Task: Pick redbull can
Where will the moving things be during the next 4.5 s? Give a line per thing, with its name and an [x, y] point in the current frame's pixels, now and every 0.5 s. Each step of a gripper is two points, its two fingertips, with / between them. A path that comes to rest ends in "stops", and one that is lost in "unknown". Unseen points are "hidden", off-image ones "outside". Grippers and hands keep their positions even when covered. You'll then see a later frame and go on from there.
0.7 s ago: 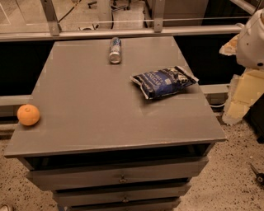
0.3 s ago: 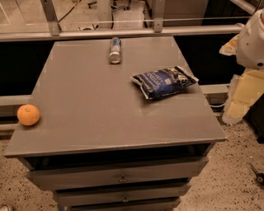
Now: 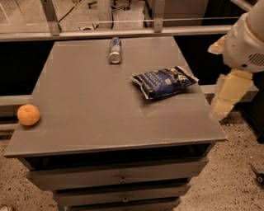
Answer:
blue and silver Red Bull can: [115, 50] [115, 50] [115, 50] [115, 50] [115, 50] [115, 50] [113, 50] [109, 49] [103, 45] [99, 42]
robot gripper: [215, 117]/[209, 50] [171, 100]/[172, 44] [140, 84]/[148, 40] [119, 71]/[134, 40] [107, 63]/[127, 43] [102, 62]/[129, 49] [104, 61]/[125, 52] [105, 60]/[118, 53] [104, 58]/[114, 50] [104, 56]/[111, 48]

